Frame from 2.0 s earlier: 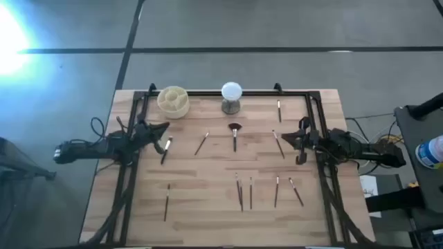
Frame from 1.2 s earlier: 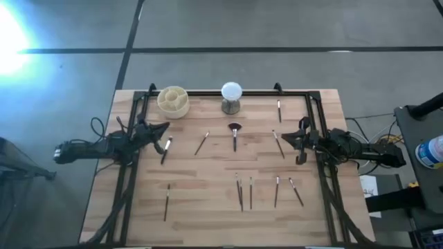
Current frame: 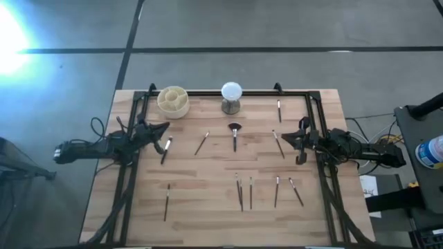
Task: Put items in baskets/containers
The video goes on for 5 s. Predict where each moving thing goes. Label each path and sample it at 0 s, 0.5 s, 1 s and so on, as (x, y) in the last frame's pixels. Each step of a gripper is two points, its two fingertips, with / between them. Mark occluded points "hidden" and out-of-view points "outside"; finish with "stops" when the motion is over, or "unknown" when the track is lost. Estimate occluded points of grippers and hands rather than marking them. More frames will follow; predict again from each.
robot's right gripper: (282, 137)/(282, 136) (282, 137)/(282, 136) (286, 132)/(286, 131) (285, 119)/(286, 118) (280, 121)/(280, 121) (277, 126)/(278, 126) (274, 131)/(278, 128) (271, 132)/(276, 130) (269, 135)/(273, 134) (270, 134)/(271, 133) (269, 133)/(270, 132)

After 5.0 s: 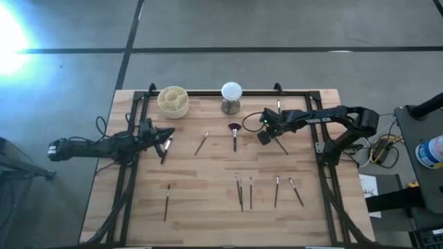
thin black makeup brush: (278, 142) (273, 139) (256, 134) (241, 135) (227, 136) (213, 137) (205, 128) (199, 117) (169, 75) (156, 76) (158, 84)
robot's left gripper: (176, 131)/(176, 131) (176, 132)/(176, 132) (177, 132)/(177, 133) (182, 132)/(183, 137) (194, 129)/(195, 135) (210, 133)/(210, 140) (213, 133)/(213, 136) (201, 107)/(201, 108) (168, 71)/(169, 71) (158, 72)/(159, 72) (159, 80)/(159, 80)
robot's right gripper: (269, 133)/(270, 132) (264, 128)/(264, 128) (249, 128)/(249, 128) (233, 132)/(233, 132) (219, 130)/(219, 130) (209, 130)/(209, 130) (208, 130)/(208, 130) (211, 124)/(212, 121) (219, 126)/(219, 126) stops

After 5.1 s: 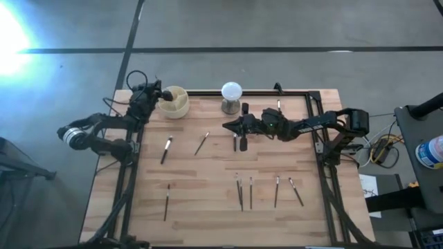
thin black makeup brush: (159, 85) (160, 88) (162, 91) (167, 93) stops
robot's left gripper: (160, 82)/(160, 82) (161, 86)/(162, 86) (162, 88)/(163, 88) (163, 87)/(166, 88) (178, 105)/(178, 105) (191, 130)/(191, 130) (194, 137)/(194, 137) (197, 138)/(197, 138) (199, 139)/(199, 139) (200, 139)/(200, 139) (203, 137)/(203, 137)
robot's right gripper: (222, 125)/(222, 125) (222, 125)/(222, 125) (222, 125)/(222, 125) (223, 125)/(223, 125) (241, 124)/(241, 124) (259, 126)/(260, 126) (256, 134)/(256, 134) (257, 149)/(259, 148) (266, 177)/(271, 175) (275, 181)/(279, 180) (274, 178)/(274, 177)

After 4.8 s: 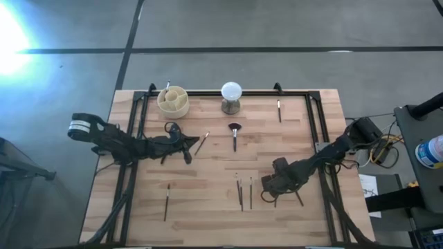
thin black makeup brush: (277, 192) (276, 186) (246, 165) (236, 161) (228, 158) (226, 155) (202, 119) (169, 87) (165, 89) (166, 91) (167, 92)
robot's left gripper: (200, 138)/(200, 138) (207, 141)/(207, 141) (210, 152)/(210, 153) (218, 155)/(217, 160) (227, 155)/(226, 160) (231, 152)/(231, 154) (205, 116)/(205, 116) (166, 81)/(167, 81) (164, 83)/(164, 83) (163, 86)/(166, 87) (170, 98)/(171, 99)
robot's right gripper: (275, 180)/(278, 179) (266, 174)/(266, 174) (242, 159)/(242, 159) (229, 152)/(229, 152) (228, 154)/(228, 154) (228, 155)/(228, 155) (231, 149)/(232, 147) (233, 149)/(233, 148) (233, 148)/(233, 148) (232, 149)/(232, 149) (235, 155)/(235, 155)

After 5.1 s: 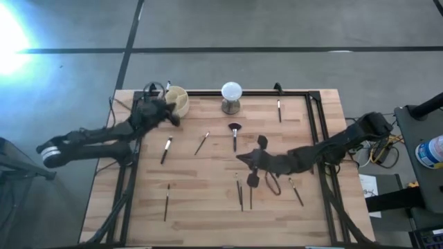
thin black makeup brush: (238, 189) (238, 189) (238, 189) (238, 189) (239, 189) (242, 187) (227, 176) (202, 180) (200, 183) hidden hidden
thin black makeup brush: (242, 196) (242, 196) (242, 196) (242, 196) (242, 195) (251, 194) stops
robot's left gripper: (176, 105)/(177, 105) (189, 142)/(189, 142) (189, 150)/(189, 150) (191, 151)/(191, 151) (192, 151)/(192, 151) (192, 151)/(192, 151) (196, 154)/(197, 157) (215, 171)/(215, 176) (212, 177)/(212, 181) (215, 182)/(215, 186) (214, 183)/(214, 183)
robot's right gripper: (237, 157)/(237, 157) (246, 170)/(246, 169) (239, 180)/(240, 177) (236, 175)/(238, 172) (231, 177)/(233, 175) (230, 175)/(230, 175) (221, 172)/(221, 172) (218, 173)/(218, 173) (225, 179)/(225, 179) (227, 183)/(227, 183) (227, 183)/(227, 183)

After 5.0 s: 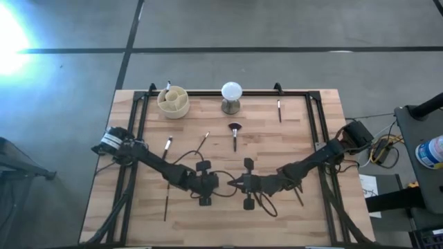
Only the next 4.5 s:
thin black makeup brush: hidden (202, 184) (214, 175) (218, 173) (220, 173) (221, 172) (222, 172) (223, 172) (220, 160) (216, 142)
robot's left gripper: (214, 183)/(214, 183) (217, 172)/(217, 172) (224, 167)/(224, 167) (224, 167)/(224, 167) (225, 165)/(225, 165) (225, 168)/(225, 168) (223, 167)/(223, 171) (225, 167)/(226, 172) (227, 166)/(228, 167) (204, 121)/(204, 122)
robot's right gripper: (227, 183)/(227, 183) (229, 183)/(229, 183) (227, 174)/(227, 174) (223, 175)/(224, 170) (218, 177)/(219, 171) (218, 174)/(218, 173) (221, 172)/(221, 171) (221, 173)/(221, 173) (221, 173)/(221, 171) (222, 171)/(223, 166)

